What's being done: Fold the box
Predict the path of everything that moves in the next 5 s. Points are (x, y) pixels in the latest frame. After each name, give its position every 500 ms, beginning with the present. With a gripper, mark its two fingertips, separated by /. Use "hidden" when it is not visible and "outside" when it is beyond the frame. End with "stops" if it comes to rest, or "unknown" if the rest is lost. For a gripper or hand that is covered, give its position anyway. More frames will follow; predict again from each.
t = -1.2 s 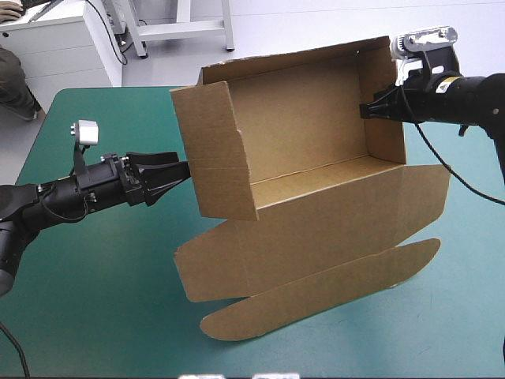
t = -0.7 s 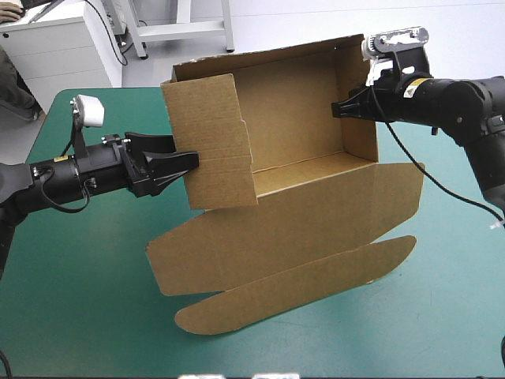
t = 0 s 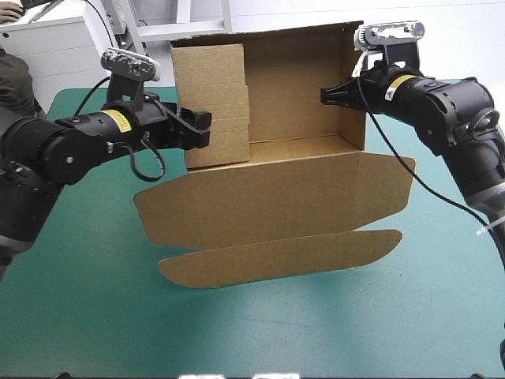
brown cardboard box: (272, 158) (265, 160) (270, 187) (269, 227) (263, 259) (262, 263) (262, 263) (263, 264) (263, 264) (263, 264) (291, 266)
left gripper: (185, 113)/(209, 119) (177, 104)/(195, 107) (187, 124)/(194, 125) (195, 154)/(201, 156) (196, 181)/(203, 184) (193, 188)/(212, 193) (187, 181)/(223, 189) (178, 174)/(210, 176) (155, 202)/(169, 223) (121, 261)/(126, 308) (103, 289)/(109, 342)
right gripper: (350, 87)/(358, 87) (346, 87)/(354, 87) (347, 113)/(354, 113) (339, 149)/(346, 149) (329, 180)/(335, 179) (321, 189)/(342, 184) (306, 187)/(347, 182) (303, 178)/(352, 173) (306, 175)/(355, 170) (307, 186)/(353, 179) (326, 185)/(345, 181)

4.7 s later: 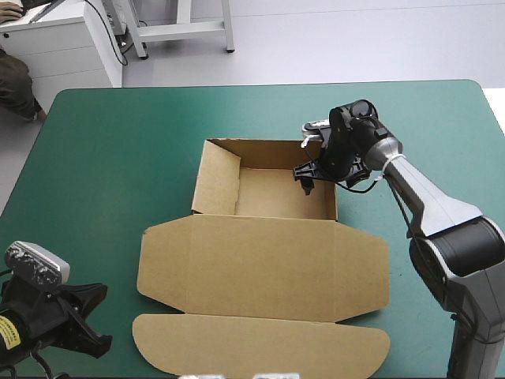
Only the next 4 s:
brown cardboard box: (263, 264) (318, 254) (385, 201) (429, 199) (432, 200) stops
left gripper: (105, 290)/(108, 344) (101, 289)/(109, 341) (99, 288)/(108, 339) (99, 288)/(108, 338) (99, 288)/(108, 336) (99, 287)/(108, 335) (98, 287)/(108, 334) (100, 285)/(112, 330) (119, 296)/(132, 336)
right gripper: (307, 193)/(352, 186) (351, 171)/(358, 168) (432, 127)/(438, 125) (503, 142)/(503, 143) (495, 144)/(503, 149) (491, 122)/(503, 130) (479, 86)/(499, 90) (417, 172)/(458, 148) (406, 284)/(423, 246)

